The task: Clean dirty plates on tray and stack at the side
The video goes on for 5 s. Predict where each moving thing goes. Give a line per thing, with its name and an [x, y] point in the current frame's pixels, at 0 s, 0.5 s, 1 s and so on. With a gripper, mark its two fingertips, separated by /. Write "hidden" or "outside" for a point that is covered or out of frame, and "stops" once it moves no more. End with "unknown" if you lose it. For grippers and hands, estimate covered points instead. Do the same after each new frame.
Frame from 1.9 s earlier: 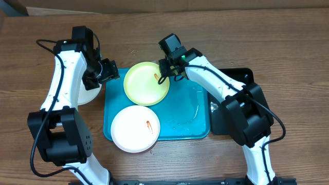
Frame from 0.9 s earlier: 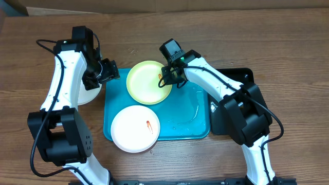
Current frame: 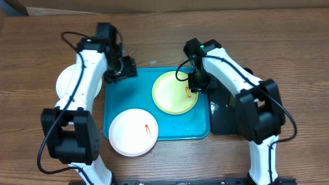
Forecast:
robot's left gripper: [122, 79]/[137, 75] [144, 83]/[156, 82] [149, 90]/[156, 89] [152, 89]/[158, 89] [152, 89]/[158, 89] [152, 89]/[158, 89] [151, 90]/[158, 89] [151, 90]/[157, 90] [149, 92]/[154, 91] [151, 93]/[153, 93] [153, 92]/[154, 92]
robot's right gripper: [198, 94]/[206, 94] [231, 77]/[246, 81] [235, 86]/[250, 90] [234, 94]/[251, 98] [236, 105]/[240, 106] [229, 99]/[245, 103] [228, 95]/[241, 99] [225, 94]/[241, 99] [225, 92]/[241, 96] [226, 93]/[242, 97] [233, 96]/[236, 97]

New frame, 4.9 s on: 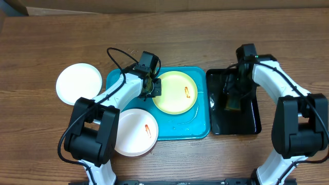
green and yellow sponge: [233, 100] [233, 101] [233, 101] [233, 102] [231, 107] [229, 112] [228, 111] [227, 110] [228, 109] [231, 107] [231, 106]
robot's right gripper: [228, 93]/[241, 97] [227, 91]/[243, 95] [227, 96]/[243, 100] [229, 99]/[238, 101] [234, 106]/[234, 106] [229, 109]/[229, 109] [227, 107]/[232, 107] [227, 105]/[230, 105] [224, 105]/[234, 105] [236, 99]/[236, 99] [235, 98]/[235, 98]

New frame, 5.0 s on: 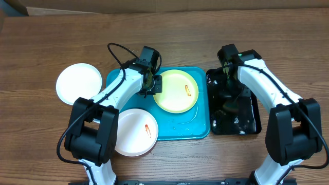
green and yellow sponge: [231, 106] [235, 104] [225, 92] [199, 87] [193, 93] [190, 97] [194, 99] [215, 101] [233, 103] [234, 101] [234, 99]
robot's right gripper: [235, 98]/[235, 98] [238, 98]/[238, 98] [229, 86]/[229, 86] [196, 78]/[196, 78] [193, 88]/[193, 88] [188, 93]/[188, 93] [183, 89]/[183, 89] [232, 89]/[232, 89] [233, 98]/[243, 100] [232, 97]/[246, 100] [238, 91]/[251, 95]

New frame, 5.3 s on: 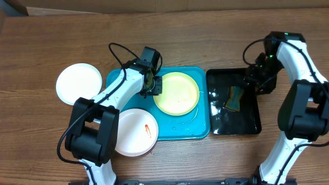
yellow plate: [176, 94] [176, 94] [175, 94] [176, 87] [176, 79] [185, 71] [211, 69] [217, 64] [169, 52] [81, 54] [78, 72]
robot's left gripper: [151, 90]/[156, 90] [150, 90]/[158, 90] [154, 92]/[154, 92] [154, 77]/[154, 77] [155, 75]/[155, 75] [156, 58]/[156, 58] [195, 58]/[195, 58] [207, 58]/[207, 58] [173, 54]/[173, 54] [59, 72]/[59, 72] [53, 96]/[53, 96]
robot's right gripper: [243, 90]/[256, 95] [265, 78]/[285, 92] [268, 67]/[288, 81] [270, 59]/[290, 72] stops

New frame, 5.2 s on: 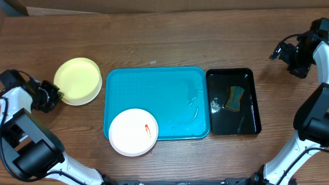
robot's left gripper: [60, 95]/[61, 94] [63, 97]/[70, 86] [99, 94]/[111, 88] [108, 122]/[122, 117] [111, 130]/[122, 126] [109, 128]/[122, 123] [104, 131]/[118, 125] [107, 126]/[122, 120] stops

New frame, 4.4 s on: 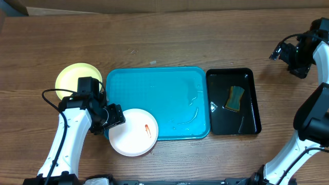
white plate with red stain: [134, 132] [134, 132] [134, 132] [134, 132] [134, 132] [140, 127] [155, 114] [166, 110] [168, 111] [170, 111] [171, 115]
robot's left gripper: [108, 126]/[123, 119] [108, 126]/[124, 119] [106, 126]/[122, 118] [94, 126]/[111, 117] [102, 134]/[116, 127] [116, 132]/[119, 131] [129, 117]/[129, 117] [142, 114]/[143, 114] [138, 108]/[143, 106] [145, 117]/[150, 117] [147, 116]/[147, 116]

